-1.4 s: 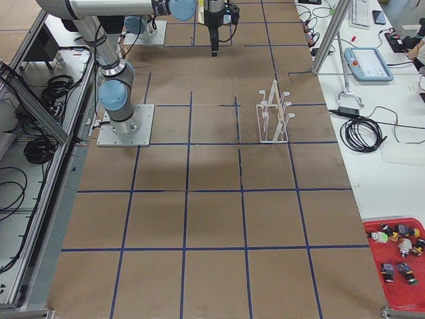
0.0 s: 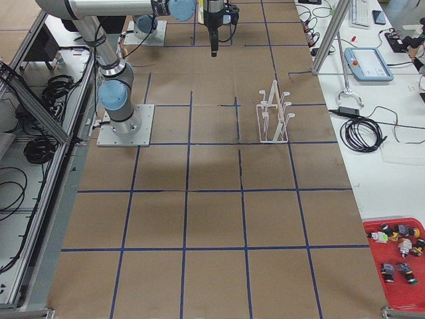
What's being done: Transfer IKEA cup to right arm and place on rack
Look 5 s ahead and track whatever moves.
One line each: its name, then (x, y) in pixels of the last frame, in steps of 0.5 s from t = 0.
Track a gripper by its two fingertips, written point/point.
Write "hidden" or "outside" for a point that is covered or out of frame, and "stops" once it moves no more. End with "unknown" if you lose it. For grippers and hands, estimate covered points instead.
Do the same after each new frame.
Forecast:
robot's left gripper: outside outside outside/(227, 5) (226, 8)/(225, 15) (223, 12)/(223, 19) (224, 11)/(224, 18) (224, 13)/(224, 17) (225, 13)/(225, 13) outside outside outside
robot's right gripper: (213, 44)/(214, 56) (213, 43)/(214, 56) (213, 44)/(214, 56) (213, 44)/(214, 56) (213, 44)/(214, 57) (214, 44)/(216, 57) (215, 44)/(216, 57) (215, 43)/(216, 56) (222, 27)/(223, 43) (231, 12)/(231, 31) (237, 10)/(234, 30)

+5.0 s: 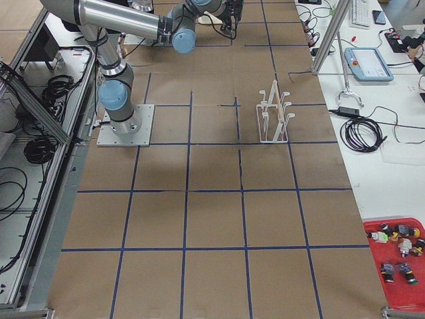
light blue cup: hidden hidden hidden (266, 17) (257, 25) (254, 28) stops
robot's left gripper: outside outside (270, 5)/(270, 5) (256, 19)/(256, 19) (248, 27)/(248, 27) stops
robot's right gripper: (237, 10)/(234, 30) (249, 10)/(244, 30) (252, 17)/(245, 35) (253, 24)/(245, 40) (254, 27)/(246, 43) (254, 29)/(246, 45) (256, 28)/(248, 44) (257, 26)/(249, 42) (258, 23)/(250, 39) stops

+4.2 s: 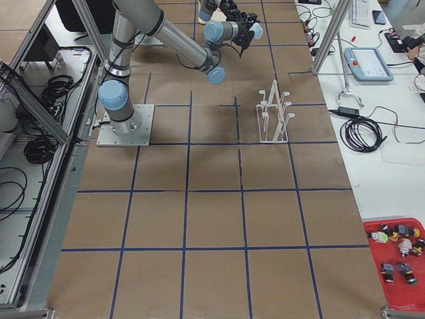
light blue cup: (254, 29) (254, 29) (254, 29) (255, 29) (255, 30) (255, 30) (255, 30) (255, 30) (259, 31) (266, 33) (275, 37)
robot's left gripper: (247, 29)/(247, 29) (247, 29)/(247, 29) (247, 29)/(247, 29) (247, 29)/(247, 29) (247, 29)/(247, 29) (247, 29)/(247, 29) (249, 28)/(247, 29) (253, 25)/(244, 28) (256, 14)/(246, 18) (261, 8)/(253, 10) (270, 8)/(267, 11)
robot's right gripper: (259, 23)/(251, 39) (261, 23)/(253, 39) (262, 24)/(253, 40) (262, 25)/(254, 41) (262, 26)/(255, 40) (262, 27)/(255, 39) (262, 27)/(256, 38) (262, 27)/(256, 38) (263, 26)/(257, 38) (268, 27)/(262, 39) (281, 30)/(277, 44)

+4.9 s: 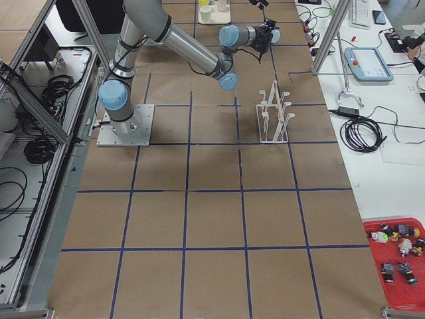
light blue cup: (272, 35) (283, 43) (290, 53) (296, 67) (298, 78) (294, 83) (290, 87) (287, 92) (286, 95) (286, 99) (286, 101)
robot's left gripper: (269, 7)/(264, 10) (268, 6)/(268, 12) outside/(249, 3) outside outside outside outside outside/(213, 1) (210, 2)/(210, 9) (209, 9)/(210, 16) (208, 13)/(208, 20)
robot's right gripper: (278, 29)/(273, 42) (287, 35)/(289, 49) (294, 49)/(300, 59) (302, 61)/(309, 70) (301, 72)/(308, 82) (297, 76)/(302, 86) (294, 79)/(299, 89) (292, 79)/(298, 90) (291, 77)/(298, 91) (292, 69)/(301, 83) (292, 48)/(302, 61)

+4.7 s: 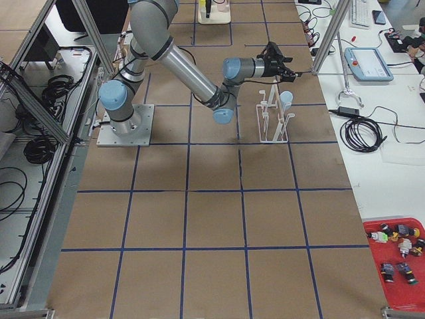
cream white cup: (206, 13) (206, 13) (206, 13) (206, 13) hidden hidden hidden hidden hidden hidden (264, 15)
robot's left gripper: (209, 12)/(209, 19) (207, 12)/(207, 20) (207, 14)/(207, 19) (208, 16)/(208, 17) (211, 8)/(211, 8) outside outside outside outside (260, 6)/(260, 6) (259, 16)/(259, 16)
robot's right gripper: (293, 60)/(302, 74) (287, 36)/(298, 48) (278, 11)/(287, 27) (273, 5)/(276, 27) (270, 12)/(267, 33) (265, 19)/(261, 39) (261, 25)/(255, 43) stops

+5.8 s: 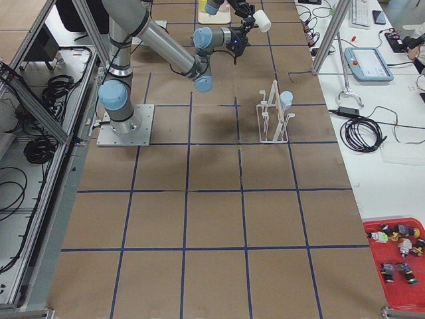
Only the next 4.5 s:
robot's right gripper: (258, 27)/(251, 44) (258, 27)/(250, 44) (259, 24)/(251, 39) (263, 20)/(256, 36) (265, 21)/(258, 37) (267, 21)/(259, 36) (268, 20)/(261, 36) (269, 20)/(262, 36) stops

